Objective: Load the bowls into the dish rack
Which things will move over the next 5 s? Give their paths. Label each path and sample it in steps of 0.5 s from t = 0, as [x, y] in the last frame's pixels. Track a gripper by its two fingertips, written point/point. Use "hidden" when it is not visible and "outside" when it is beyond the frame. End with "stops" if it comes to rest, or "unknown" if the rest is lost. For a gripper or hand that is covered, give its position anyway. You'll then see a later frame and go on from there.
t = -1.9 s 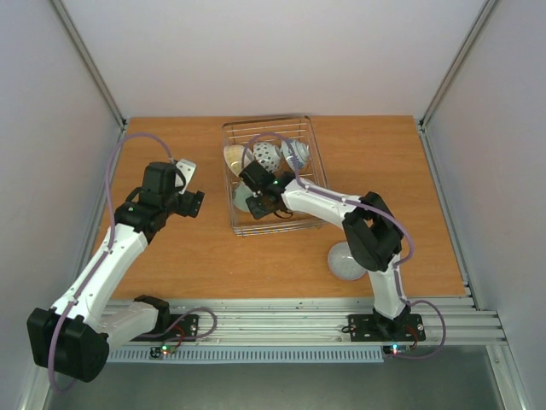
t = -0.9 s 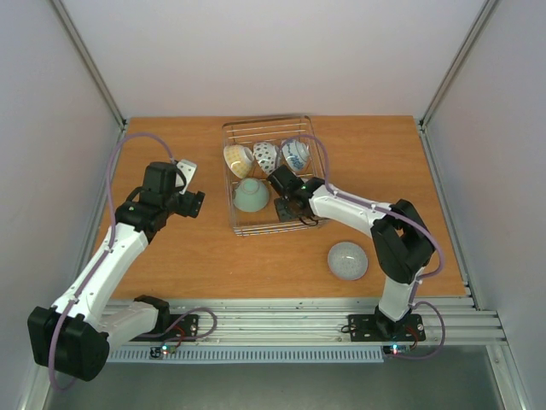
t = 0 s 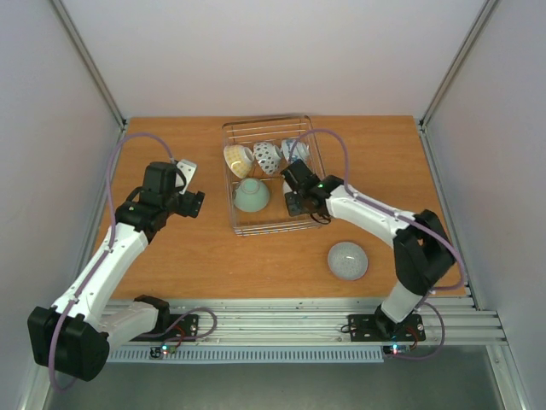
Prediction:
gray speckled bowl: [347, 261] [347, 261] [347, 261] [345, 259] [336, 249] [309, 233] [258, 226] [245, 228] [234, 230] [233, 237] [233, 237]
robot's left gripper: [170, 180]/[201, 194] [170, 181]/[202, 195] [172, 181]/[203, 196] [174, 183]/[204, 197] [184, 187]/[212, 203] [217, 207]/[233, 225] [227, 214]/[237, 233] [226, 214]/[236, 232] [227, 219]/[228, 220] stops
robot's right gripper: [293, 195]/[293, 195] [324, 205]/[345, 200] [347, 247]/[370, 248] [355, 264]/[360, 264] [356, 258]/[357, 258] [318, 224]/[319, 223] [269, 215]/[270, 214] [250, 215]/[251, 215] [245, 218]/[247, 217] [236, 221]/[254, 206] [245, 234]/[268, 210]

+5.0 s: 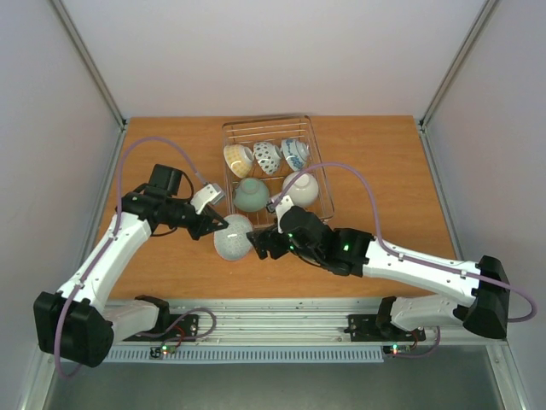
gray speckled bowl: [233, 237] [234, 239] [234, 241] [234, 241] [235, 241] [249, 224] [268, 197] [268, 205] hidden hidden hidden
robot's left gripper: [228, 223]/[229, 223] [230, 225]/[230, 225] [230, 226]/[230, 227] [230, 227]/[230, 228] [229, 227]/[229, 227] [224, 214]/[234, 233] [218, 208]/[232, 227] [218, 207]/[232, 226] [216, 207]/[231, 225] [212, 206]/[228, 223] [209, 205]/[227, 221]
robot's right gripper: [245, 235]/[267, 211] [240, 248]/[258, 222] [242, 254]/[258, 230] [238, 259]/[248, 239] [238, 258]/[246, 242] [246, 235]/[261, 216] [253, 204]/[270, 187] [255, 203]/[268, 184] [261, 210]/[272, 191] stops

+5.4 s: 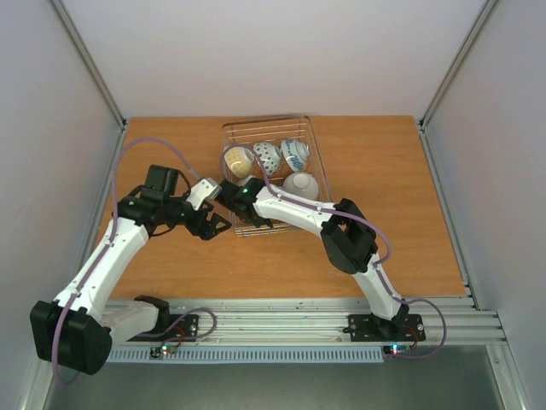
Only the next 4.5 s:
gray speckled bowl: hidden hidden [280, 213] [283, 219] [285, 226] [285, 226] [285, 222] [286, 226] [289, 234] [290, 237]
wire dish rack: [276, 175] [277, 179] [279, 186] [280, 188] [280, 189] [280, 189] [280, 190] [281, 192] [280, 199] [280, 200]
yellow checked bowl: [239, 160] [239, 164] [240, 172] [241, 175] [241, 176] [242, 176] [242, 177] [243, 179] [241, 186] [241, 186]
black-dotted white bowl: [267, 157] [268, 161] [269, 167] [270, 170] [270, 171] [270, 171] [271, 172] [271, 174] [270, 181] [270, 181]
blue floral bowl: [295, 155] [296, 157] [298, 163] [299, 165] [299, 166] [299, 166] [299, 166] [299, 167] [299, 175] [299, 175]
plain white bowl: [300, 189] [302, 191] [305, 197] [306, 199] [306, 200] [306, 200] [307, 200] [308, 201] [309, 209] [309, 209]
robot's left gripper: [216, 206]/[231, 225] [217, 206]/[232, 225] [217, 209]/[231, 228] [218, 211]/[232, 230] [205, 199]/[225, 217] [189, 188]/[214, 203] stops
robot's right gripper: [261, 213]/[271, 195] [261, 212]/[272, 195] [269, 223]/[278, 205] [272, 227]/[281, 208] [273, 234]/[282, 214] [272, 232]/[281, 212] [272, 229]/[281, 210] [272, 234]/[281, 212] [267, 243]/[280, 215] [260, 238]/[275, 209]

